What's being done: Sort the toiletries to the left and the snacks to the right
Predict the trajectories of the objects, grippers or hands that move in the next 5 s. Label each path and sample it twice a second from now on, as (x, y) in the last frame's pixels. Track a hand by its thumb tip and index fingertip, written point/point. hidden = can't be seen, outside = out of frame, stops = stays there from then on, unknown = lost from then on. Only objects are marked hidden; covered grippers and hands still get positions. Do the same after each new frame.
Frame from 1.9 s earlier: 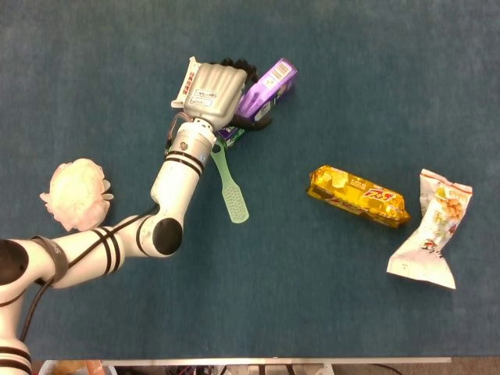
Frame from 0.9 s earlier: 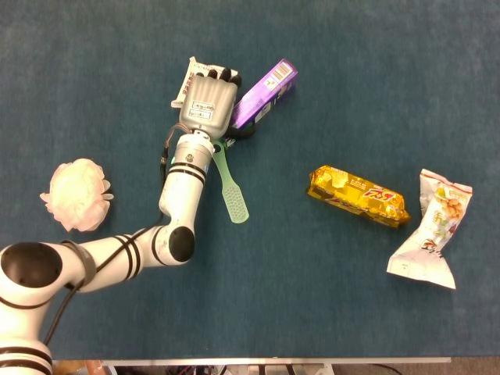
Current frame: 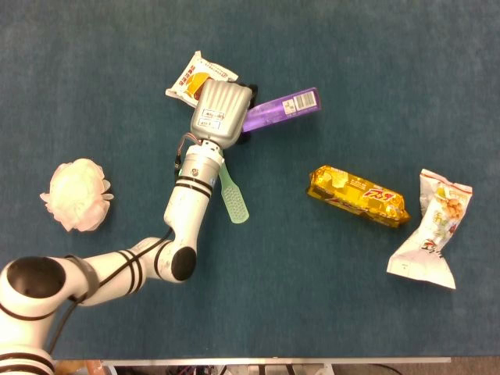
purple toothpaste box: (266, 114) (220, 105) (138, 108) (116, 120) (94, 128) (89, 129) stops
light green brush: (228, 183) (228, 183) (228, 183) (228, 183) (228, 183) (228, 183) (228, 183) (228, 183) (228, 183) (222, 180) (207, 173)
left robot hand: (247, 137)/(253, 94) (195, 130)/(198, 84) (122, 135)/(119, 92) (97, 148)/(94, 102) (80, 151)/(77, 96) (131, 145)/(128, 96) (213, 170)/(219, 137) (238, 189)/(247, 162) (254, 191)/(263, 164) (245, 186)/(252, 163) (226, 174)/(229, 159)

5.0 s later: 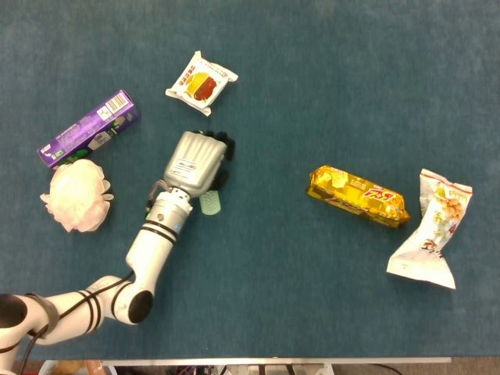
light green brush: (207, 173) (156, 166) (141, 167) stops
left robot hand: (226, 174)/(229, 159) (162, 175)/(166, 144) (179, 167)/(184, 137) (190, 135)/(195, 103) (183, 112)/(191, 75) (172, 100)/(183, 57) (167, 100)/(178, 55) (186, 114)/(204, 65) (209, 141)/(235, 95) (165, 100)/(186, 52) (158, 91)/(177, 42)

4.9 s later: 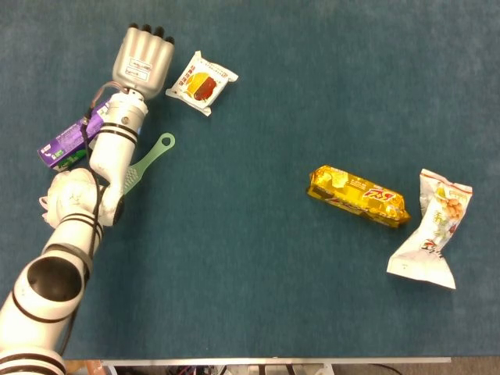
small square white snack packet: (202, 84) (209, 83) (220, 85) (223, 86) stops
left robot hand: (153, 90)/(171, 41) (178, 94)/(199, 48) (213, 119)/(239, 74) (189, 104)/(212, 55) (181, 87)/(202, 38) (209, 97)/(232, 52) (252, 134)/(275, 96) (216, 101)/(241, 56) (200, 88)/(223, 43) (206, 91)/(231, 45) (198, 84)/(221, 37)

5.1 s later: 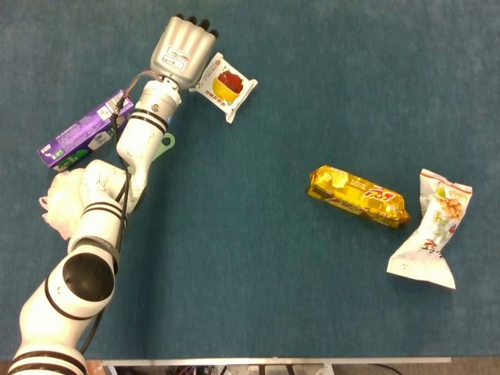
small square white snack packet: (224, 87) (224, 87) (240, 83) (246, 80) (246, 80) (245, 80) (243, 77) (246, 88) (258, 98) (281, 150) (273, 146)
left robot hand: (194, 81)/(216, 34) (189, 87)/(209, 44) (216, 104)/(238, 59) (242, 112)/(269, 67) (211, 96)/(252, 36) (206, 110)/(252, 55) (222, 110)/(263, 64) (231, 115)/(265, 72) (246, 124)/(277, 86) (277, 182)/(309, 148) (245, 154)/(277, 117)

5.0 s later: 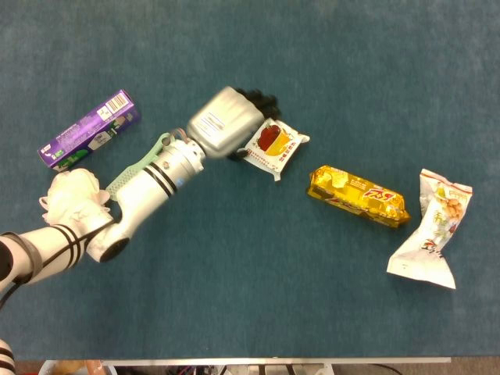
small square white snack packet: (273, 146) (273, 146) (273, 146) (273, 146) (273, 146) (273, 146) (272, 147) (273, 148) (280, 151) (286, 153) (287, 149)
left robot hand: (245, 154)/(277, 117) (170, 120)/(186, 76) (88, 98)/(94, 47) (3, 123)/(0, 66) outside outside outside outside outside outside outside
right robot hand: outside outside (464, 102)/(470, 54) (355, 123)/(339, 85) (324, 137)/(301, 109) (299, 153)/(267, 128) (286, 155)/(244, 129) (284, 157)/(245, 130) (290, 158)/(261, 136) (290, 154)/(274, 135) (296, 154)/(281, 135)

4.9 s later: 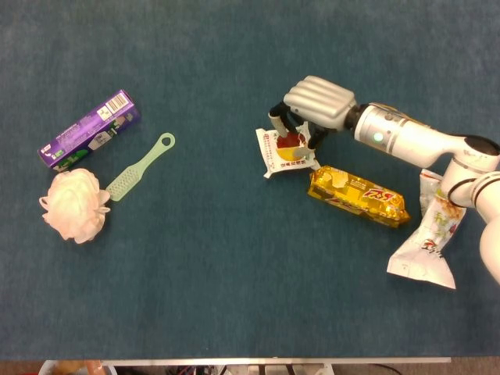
small square white snack packet: (287, 149) (287, 149) (287, 152) (298, 154) (329, 158) (360, 165) (384, 174) (362, 162) (355, 161) stops
left robot hand: outside outside outside outside outside outside outside outside (30, 127)/(20, 73) (76, 140)/(72, 89) (56, 140)/(52, 91)
right robot hand: (295, 154)/(284, 135) (297, 156)/(266, 133) (295, 168)/(252, 147) (305, 166)/(266, 148) (329, 164)/(303, 150) (359, 170)/(337, 155) (387, 177)/(364, 159) (391, 167)/(359, 133) (438, 144)/(419, 95) outside outside

